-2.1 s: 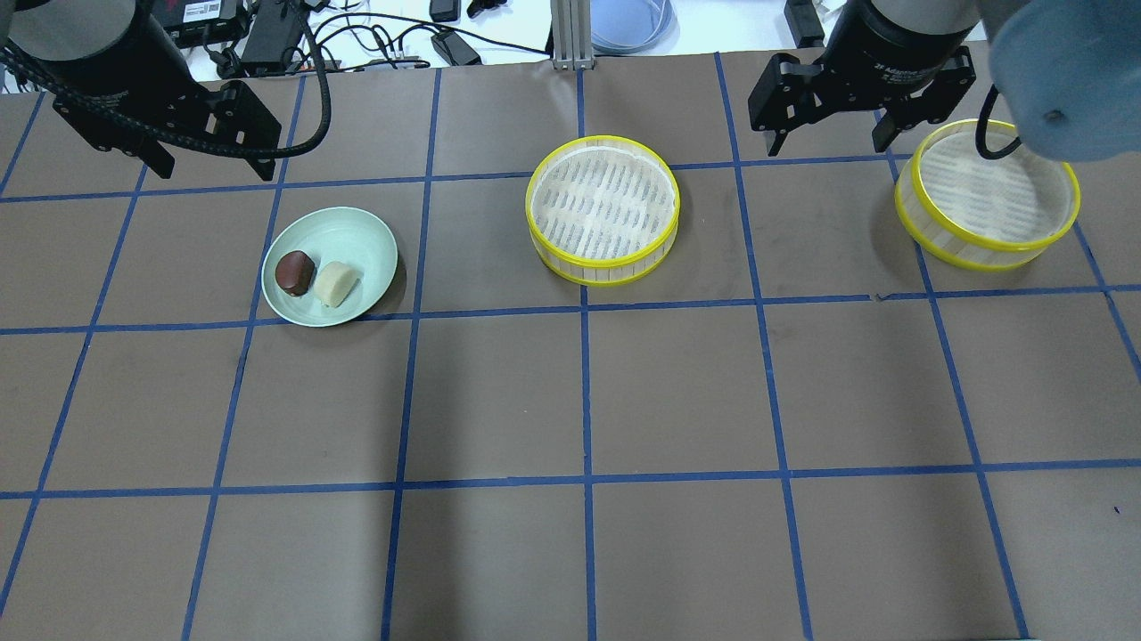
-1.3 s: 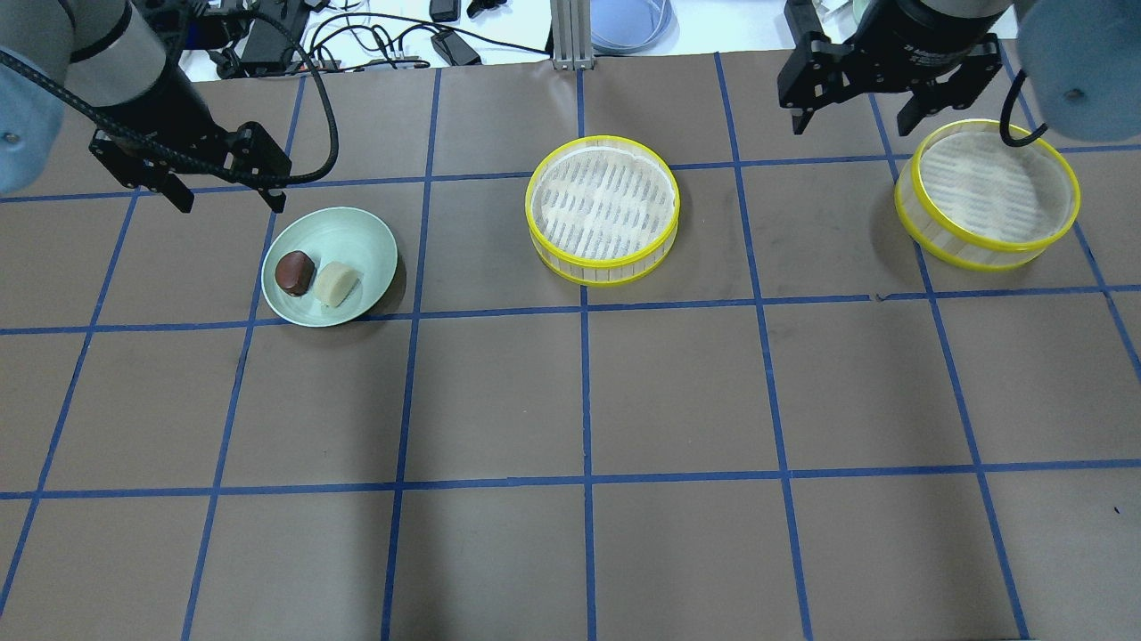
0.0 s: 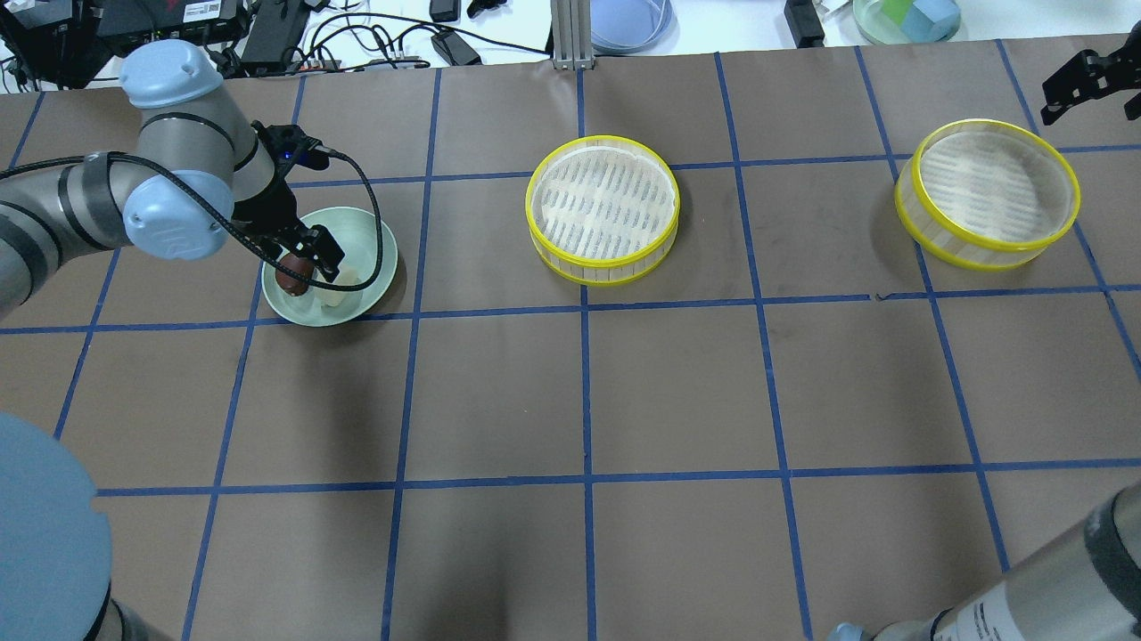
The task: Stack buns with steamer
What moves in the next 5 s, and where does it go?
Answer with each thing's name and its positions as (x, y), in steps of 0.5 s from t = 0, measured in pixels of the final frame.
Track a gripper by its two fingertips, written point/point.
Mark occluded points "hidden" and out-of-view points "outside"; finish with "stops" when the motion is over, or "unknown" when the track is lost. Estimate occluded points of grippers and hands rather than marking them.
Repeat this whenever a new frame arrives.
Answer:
white bun: (337, 283) (337, 283) (338, 268) (340, 214) (418, 183) (530, 186) (554, 213) stops
yellow-rimmed steamer basket: (988, 194) (988, 194) (988, 194) (988, 194) (988, 194) (990, 197) (999, 204) (1007, 187) (974, 166) (831, 158) (688, 150)
robot's left gripper: (291, 270)/(340, 288) (307, 281)/(345, 295) (321, 272)/(330, 275) (329, 211)/(335, 212) (438, 170)/(442, 170) (537, 190)/(541, 188) (563, 213)/(568, 212) (540, 212)/(587, 194) (474, 182)/(533, 165) (351, 176)/(411, 168) (287, 215)/(347, 218)
robot's right gripper: (1054, 124)/(1127, 116) (1057, 165)/(1120, 153) (1054, 185)/(1108, 176) (1055, 192)/(1099, 185) (1055, 198)/(1083, 194) (1058, 197)/(1080, 195) (1070, 193)/(1077, 193) (1090, 178)/(1097, 178) (1064, 152)/(1071, 152) (940, 127)/(947, 128) (769, 143)/(776, 144)

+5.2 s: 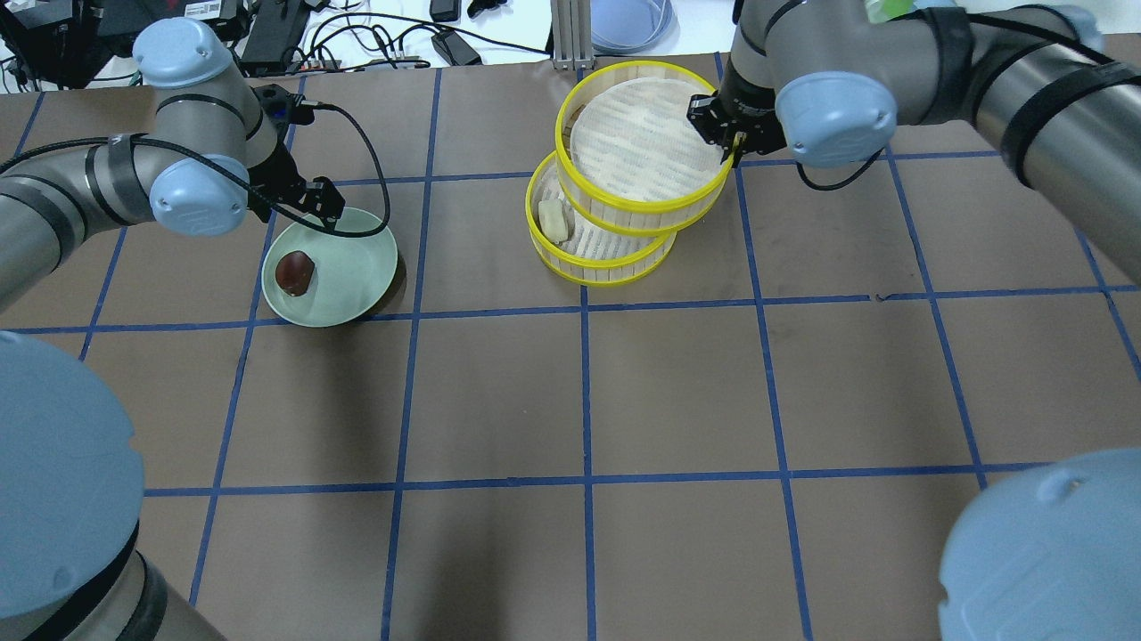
brown bun: (294, 272) (294, 272) (294, 272) (293, 258) (292, 241) (291, 221) (291, 203) (288, 202) (282, 204) (329, 189) (407, 165)
yellow-rimmed steamer basket: (644, 148) (630, 165) (617, 182) (612, 184) stops
robot's left gripper: (274, 221)/(334, 228) (267, 249)/(323, 260) (280, 267)/(326, 277) (298, 269)/(312, 272) (291, 232)/(300, 234) (286, 211)/(293, 211) (294, 197)/(301, 198) (292, 197)/(298, 197) (286, 198)/(292, 198) (283, 202)/(290, 202) (337, 166)/(345, 165)
robot's right gripper: (736, 156)/(743, 157) (703, 180)/(709, 181) (697, 196)/(703, 198) (691, 199)/(697, 201) (685, 202)/(691, 204) (681, 199)/(687, 201) (678, 194)/(684, 196) (678, 199)/(683, 200) (678, 200)/(684, 202) (663, 176)/(698, 187) (682, 126)/(758, 144)

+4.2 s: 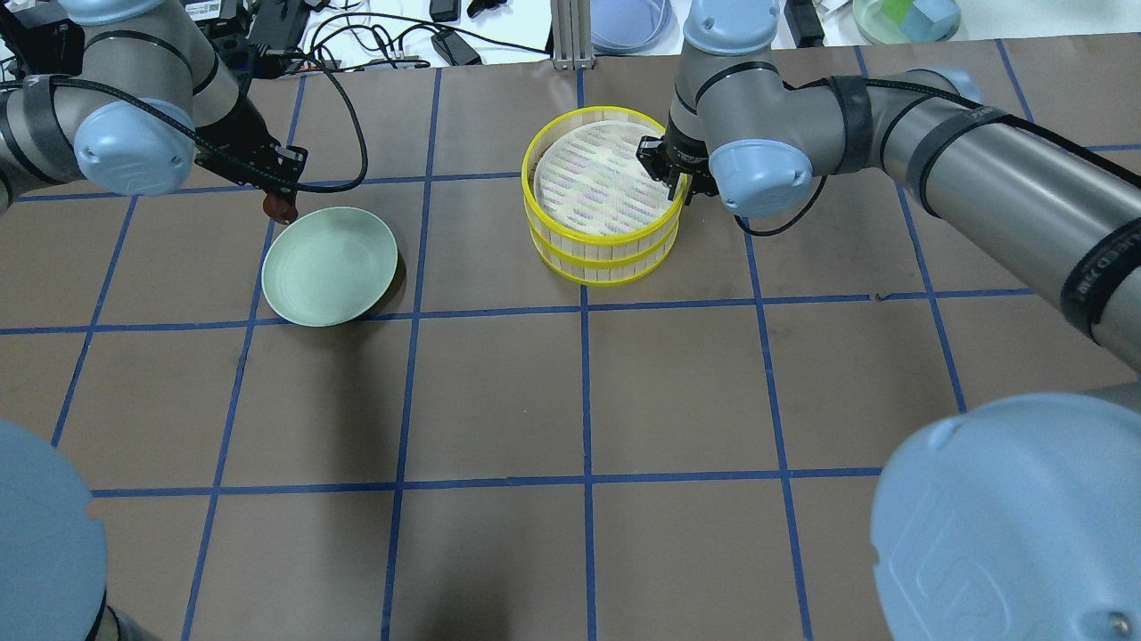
brown bun: (280, 205) (357, 180) (435, 156) (512, 132) (545, 146) (552, 165) (551, 174) stops
robot's left gripper: (283, 201)/(290, 201) (285, 194)/(292, 194) (387, 148)/(394, 146) (510, 126)/(516, 123) (544, 143)/(550, 139) (543, 169)/(577, 137) (544, 163)/(590, 116) (481, 147)/(538, 109) (321, 161)/(391, 140) (234, 179)/(315, 169) (216, 193)/(302, 182)
robot's right gripper: (676, 197)/(686, 200) (659, 156)/(713, 173) (709, 118)/(796, 133) (790, 141)/(895, 145) (790, 151)/(894, 149) (785, 154)/(888, 149) (781, 155)/(884, 150) (782, 156)/(884, 147) (784, 173)/(885, 162) stops

